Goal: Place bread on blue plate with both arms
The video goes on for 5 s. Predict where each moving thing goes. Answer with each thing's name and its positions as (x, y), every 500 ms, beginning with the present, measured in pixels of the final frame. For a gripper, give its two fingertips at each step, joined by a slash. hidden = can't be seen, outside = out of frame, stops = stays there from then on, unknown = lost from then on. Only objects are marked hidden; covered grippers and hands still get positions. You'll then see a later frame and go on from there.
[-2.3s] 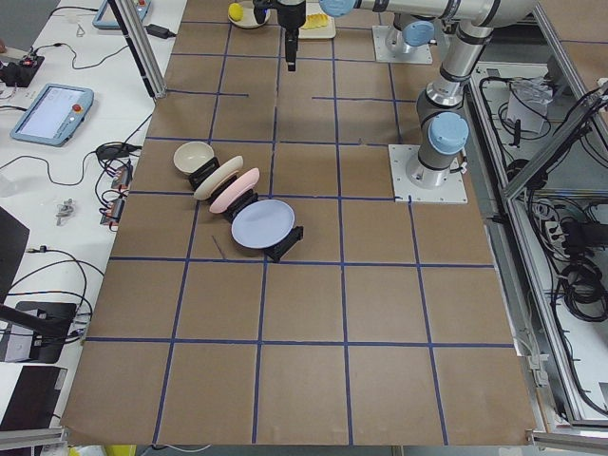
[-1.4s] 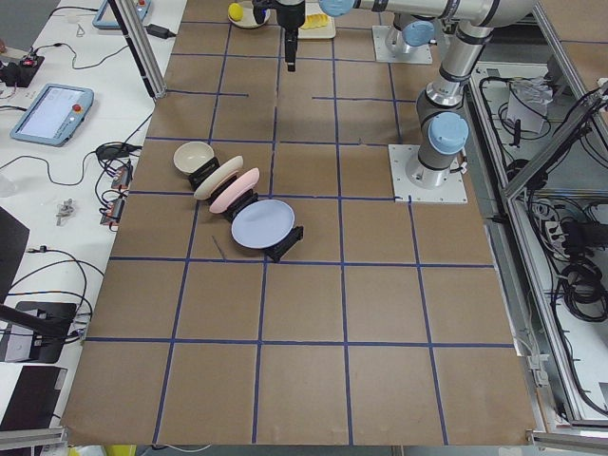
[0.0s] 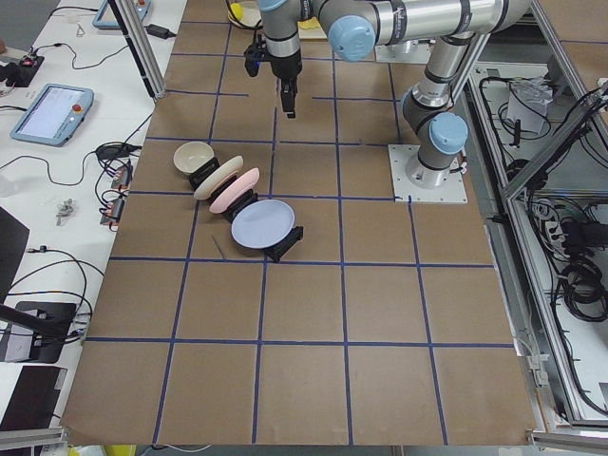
blue plate: (262, 223) (262, 223) (262, 223) (262, 223) (262, 223) (262, 223) (262, 223) (262, 223) (262, 223) (263, 222) (270, 206)
yellow bread: (313, 21) (313, 21) (313, 21) (313, 21) (313, 21) (313, 21) (313, 21) (313, 21) (309, 15) (303, 4) hidden
robot's left gripper: (292, 117)/(294, 94) (295, 161)/(299, 134) (283, 202)/(289, 174) (266, 228)/(274, 200) (253, 245)/(261, 217) (251, 250)/(259, 223) (245, 258)/(254, 232) (246, 254)/(251, 239) (249, 247)/(250, 244) (249, 242)/(250, 241) (258, 229)/(258, 227)
robot's right gripper: (326, 13)/(319, 3) (319, 10)/outside (315, 14)/(307, 3) (320, 24)/(312, 16) (322, 22)/(315, 14) (323, 23)/(316, 16) (319, 23)/(313, 16) (315, 22)/(311, 16) (313, 21)/(313, 20) (305, 3)/(304, 2) outside

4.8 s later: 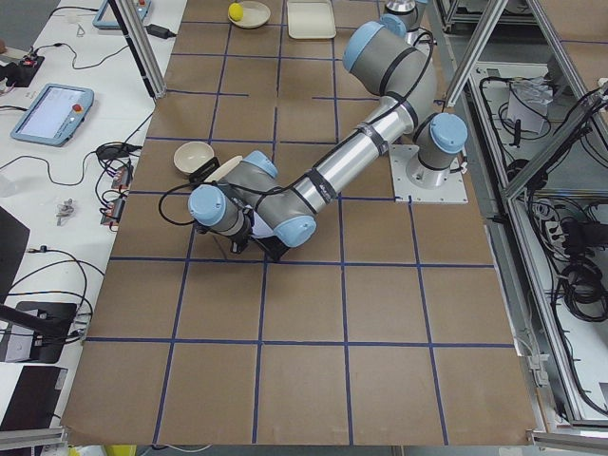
blue plate: (265, 217) (276, 196) (287, 173) (296, 147) (298, 127) (295, 111) (292, 96) stops
yellow bread: hidden hidden hidden hidden hidden hidden (307, 0) (305, 1) (301, 7) (295, 15) (291, 31)
robot's left gripper: (252, 237)/(253, 235) (265, 219)/(266, 217) (277, 197)/(278, 195) (294, 170)/(294, 168) (291, 137)/(291, 135) (283, 115)/(284, 113) (284, 108)/(285, 106) (281, 106)/(282, 105) (283, 108)/(283, 107) (280, 106)/(281, 104) (279, 108)/(281, 101)
robot's right gripper: outside outside outside outside outside outside outside outside (304, 6)/(303, 5) (298, 15)/(297, 14) (291, 34)/(291, 32)

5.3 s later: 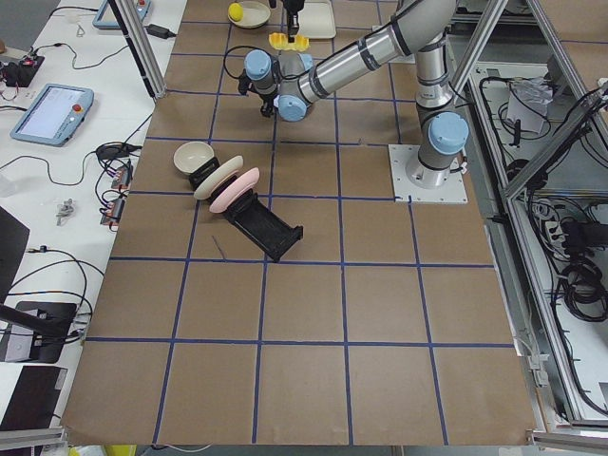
yellow bread: (289, 42) (290, 53) (290, 65) (291, 73) (292, 80) stops
robot's left gripper: (272, 112)/(277, 96) (275, 116)/(280, 93) (287, 112)/(291, 91) (290, 112)/(295, 91) (294, 112)/(297, 92) (296, 99)/(297, 79) (295, 90)/(297, 71) stops
robot's right gripper: (291, 42)/(291, 41) (291, 56)/(291, 55) (293, 66)/(292, 64) (294, 75)/(293, 72) (295, 81)/(291, 72) (296, 82)/(291, 69) (288, 58)/(284, 45) (268, 21)/(267, 9) (268, 0)/outside outside outside

